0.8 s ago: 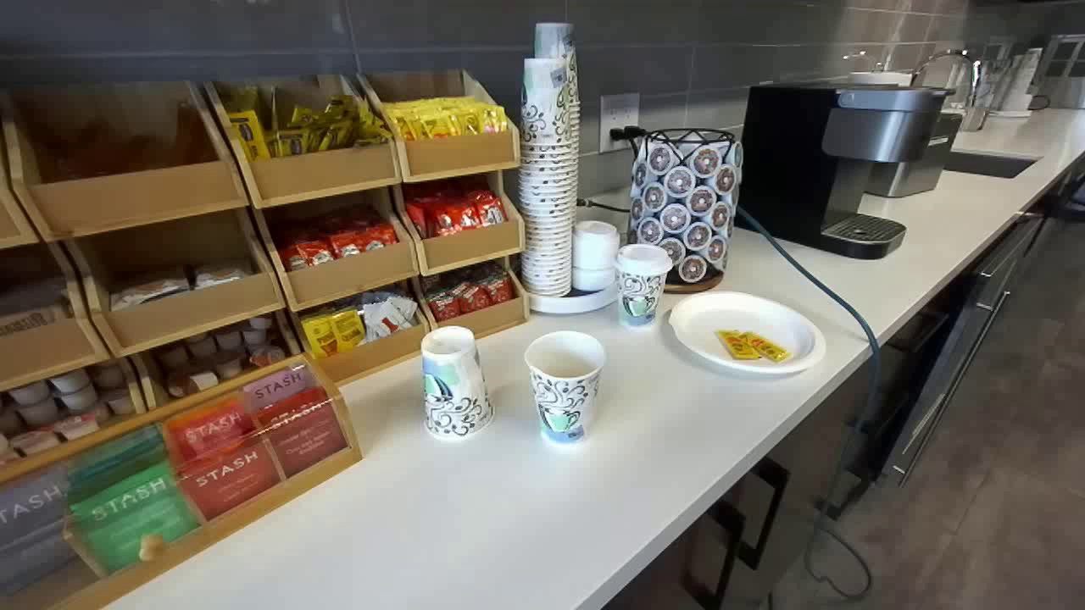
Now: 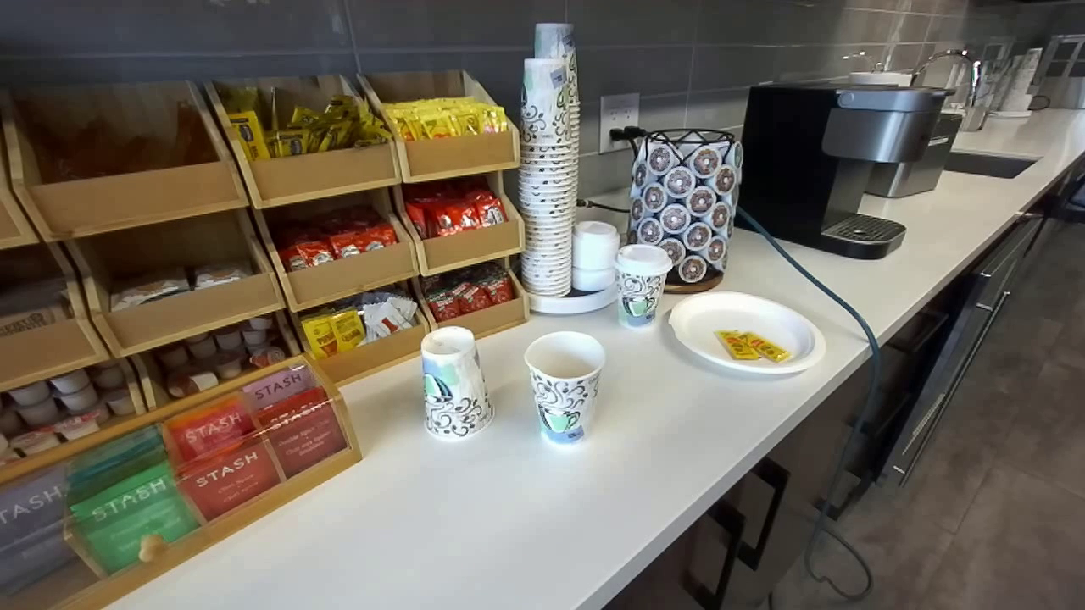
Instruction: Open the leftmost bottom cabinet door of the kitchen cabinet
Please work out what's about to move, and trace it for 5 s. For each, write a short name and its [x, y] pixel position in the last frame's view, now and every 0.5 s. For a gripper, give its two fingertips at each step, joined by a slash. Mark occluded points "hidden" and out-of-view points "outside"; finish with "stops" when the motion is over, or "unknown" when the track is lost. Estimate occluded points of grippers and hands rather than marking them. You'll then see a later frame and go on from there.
gripper: outside/[1081, 212] [1056, 275]/[981, 294] [938, 376]/[849, 391] [856, 451]/[802, 482] [853, 464]/[803, 499] [839, 500]/[790, 537] [816, 529]/[767, 562] [794, 526]/[747, 559] [775, 517]/[733, 553] [758, 506]/[717, 542] [731, 517]/[711, 536]

